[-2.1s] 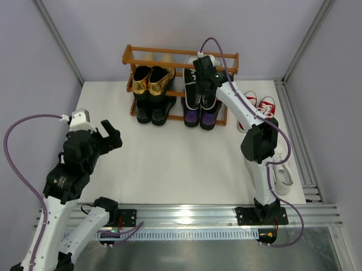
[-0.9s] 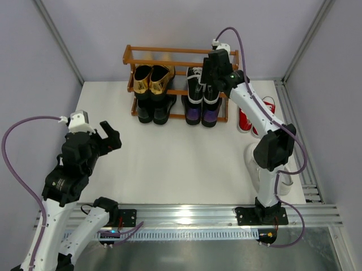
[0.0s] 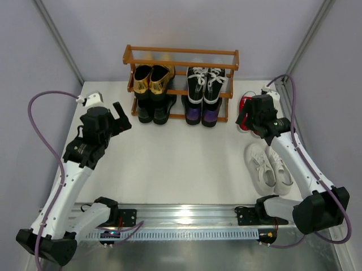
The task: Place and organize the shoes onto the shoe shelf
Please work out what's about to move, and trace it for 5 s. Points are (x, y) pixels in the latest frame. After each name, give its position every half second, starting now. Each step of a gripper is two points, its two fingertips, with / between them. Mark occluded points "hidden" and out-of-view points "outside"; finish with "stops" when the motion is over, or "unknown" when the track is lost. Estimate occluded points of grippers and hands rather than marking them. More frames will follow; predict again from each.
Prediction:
red sneaker: (247, 112) (247, 112) (247, 112) (247, 113) (249, 108) (247, 68) (222, 56) (200, 54) (204, 51) (204, 51) (203, 53)
red sneaker: (263, 117) (263, 117) (263, 117) (264, 118) (267, 111) (268, 71) (244, 58) (220, 54) (224, 52) stops
robot's left gripper: (105, 125)/(126, 117) (110, 128)/(129, 119) (109, 129)/(129, 121) (108, 130)/(128, 123) (108, 132)/(128, 125) (106, 133)/(126, 125) (102, 135)/(122, 127) (100, 137)/(121, 129) stops
robot's right gripper: (241, 119)/(258, 125) (252, 123)/(267, 131) (251, 115)/(265, 121) (253, 125)/(255, 126) (266, 111)/(266, 112) (271, 69)/(271, 69) (221, 55)/(221, 55) (213, 52)/(213, 52) (216, 50)/(217, 50) (214, 51)/(215, 51) (214, 53)/(214, 53)

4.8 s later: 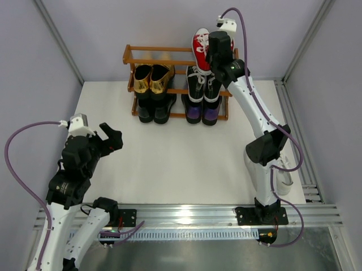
white sneaker: (260, 169) (260, 169) (260, 169) (260, 169) (260, 169) (260, 169) (260, 169) (260, 169) (260, 169) (260, 169) (243, 168)
white sneaker: (280, 168) (280, 168) (280, 168) (280, 168) (280, 168) (280, 168) (280, 168) (280, 168) (280, 168) (280, 168) (271, 167)
robot's left gripper: (99, 139)/(120, 132) (98, 139)/(119, 131) (97, 140)/(118, 132) (97, 141)/(118, 133) (103, 140)/(124, 133) (122, 143)/(140, 137) (125, 146)/(142, 140) stops
robot's right gripper: (213, 52)/(214, 52) (215, 54)/(215, 54) (214, 46)/(215, 46) (209, 39)/(223, 43) (292, 83)/(312, 101) (263, 159)/(281, 173) (258, 166)/(273, 182) (254, 166)/(267, 182) (265, 159)/(279, 176) (270, 163)/(281, 181) (257, 161)/(268, 174)

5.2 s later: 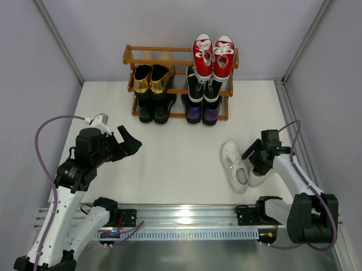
white sneaker: (234, 167) (199, 170) (180, 175) (170, 182) (170, 182) (172, 182) (174, 181) (177, 178) (178, 173) stops
white sneaker: (266, 166) (234, 169) (217, 170) (209, 171) (209, 171) (209, 171) (207, 169) (205, 166) (204, 165) (203, 165) (200, 165)
robot's left gripper: (123, 149)/(141, 143) (123, 155)/(140, 148) (128, 160)/(144, 153) (143, 164)/(160, 158) (151, 173)/(151, 173) (155, 182)/(155, 182) (161, 177)/(161, 177) (165, 174)/(165, 174) (190, 133)/(190, 133) (162, 137)/(163, 137) (155, 179)/(155, 179)
robot's right gripper: (243, 159)/(254, 170) (208, 161)/(222, 169) (179, 170)/(193, 175) (181, 162)/(197, 164) (228, 166)/(229, 167) (232, 176)/(232, 176) (227, 169)/(227, 169) (222, 160)/(222, 160) (218, 157)/(218, 157) (217, 160)/(217, 160) (214, 164)/(214, 165)

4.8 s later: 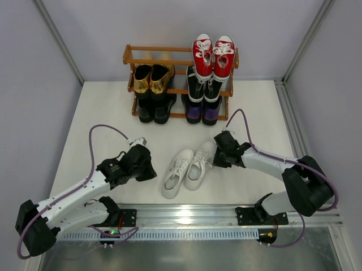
white sneaker: (177, 173) (177, 173) (178, 172) (180, 169) (180, 169) (183, 163) stops
robot's left gripper: (156, 174)/(156, 174) (162, 198)/(162, 198) (170, 192)/(170, 192) (167, 177)/(167, 177) (167, 190)/(168, 190) (174, 178)/(175, 178) (167, 163)/(178, 162) (174, 160)/(191, 164) (185, 165)/(197, 170) (184, 170)/(192, 173) (181, 170)/(192, 173)
robot's right gripper: (214, 164)/(214, 164) (214, 165)/(214, 165) (214, 165)/(214, 165) (216, 165)/(216, 165) (216, 165)/(216, 165) (217, 165)/(217, 165) (217, 165)/(217, 165) (215, 164)/(225, 167) (220, 167)/(232, 170) (222, 168)/(234, 171) (224, 168)/(236, 172)

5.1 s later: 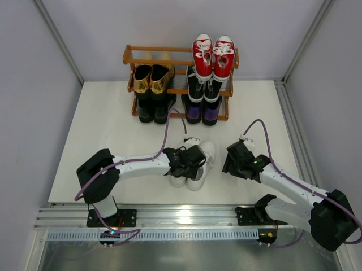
white sneaker: (182, 163) (182, 162) (183, 161) (174, 158) (150, 120) (142, 76) (139, 45) (137, 39) (137, 41) (139, 44) (140, 52)
white sneaker: (201, 165) (201, 166) (201, 166) (192, 163) (174, 124) (166, 79) (162, 47) (160, 40) (159, 42) (160, 44) (160, 51)
robot's left gripper: (182, 170)/(193, 173) (185, 173)/(192, 176) (186, 173)/(188, 174) (177, 171)/(178, 171) (157, 139)/(158, 139) (146, 78)/(147, 78) (142, 63)/(142, 63) (148, 57)/(149, 57) (147, 58)/(148, 58) (147, 56)/(150, 56) (140, 42)/(152, 42)
robot's right gripper: (225, 169)/(236, 173) (225, 169)/(237, 173) (225, 169)/(237, 173) (226, 168)/(238, 172) (227, 167)/(238, 171) (226, 164)/(238, 168) (226, 164)/(237, 167) (226, 161)/(237, 165) (224, 159)/(236, 163) stops

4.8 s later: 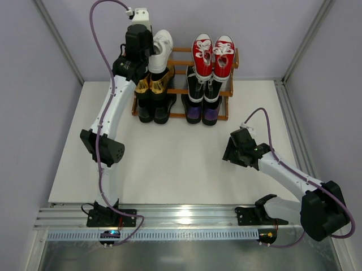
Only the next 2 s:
robot's left gripper: (144, 42)/(150, 42) (126, 36)/(150, 33) (103, 89)/(128, 84) (96, 125)/(121, 121) (98, 127)/(122, 123)
robot's right gripper: (225, 158)/(236, 161) (224, 157)/(238, 161) (225, 148)/(244, 153) (230, 143)/(250, 148) (231, 137)/(251, 140)

